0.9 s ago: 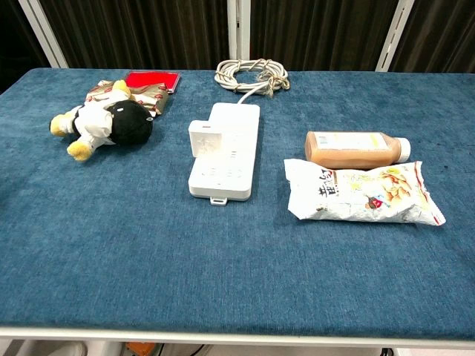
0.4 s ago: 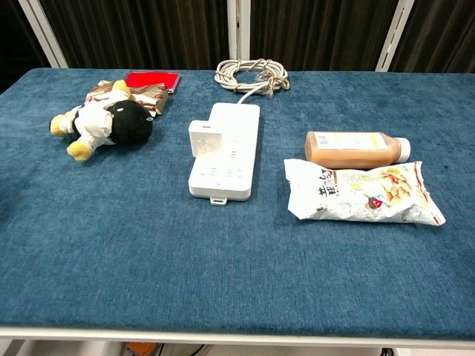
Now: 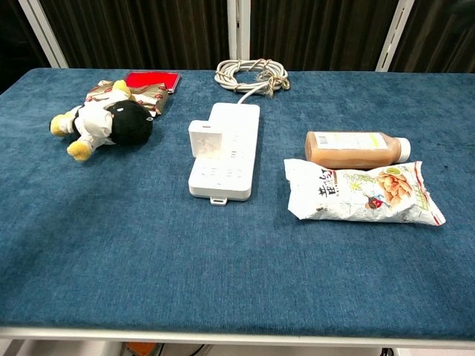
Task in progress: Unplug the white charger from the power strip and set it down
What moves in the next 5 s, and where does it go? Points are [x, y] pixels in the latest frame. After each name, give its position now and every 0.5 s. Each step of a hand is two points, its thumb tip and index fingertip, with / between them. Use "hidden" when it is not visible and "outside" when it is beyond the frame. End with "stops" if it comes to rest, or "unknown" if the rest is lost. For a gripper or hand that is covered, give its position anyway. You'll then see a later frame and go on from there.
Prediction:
white charger: [206, 139] [206, 139] [206, 139] [206, 139] [206, 139] [206, 139] [205, 138] [204, 138] [202, 137] [198, 119] [155, 128]
left robot hand: outside [125, 123]/[193, 67] [194, 160]/[237, 113] [205, 166]/[240, 128] [205, 155]/[227, 133] [208, 153]/[227, 133] [208, 149]/[225, 130] [206, 147]/[223, 125] [204, 143]/[218, 122] [197, 125]/[209, 102] [155, 134]/[168, 112]
right robot hand: outside [330, 90]/[278, 54] [284, 116]/[240, 89] [273, 133]/[235, 108] [272, 136]/[236, 116] [272, 137]/[240, 123] [273, 138]/[242, 126] [273, 140]/[242, 126] [272, 140]/[241, 126] [274, 139]/[242, 126] [279, 128]/[252, 118]

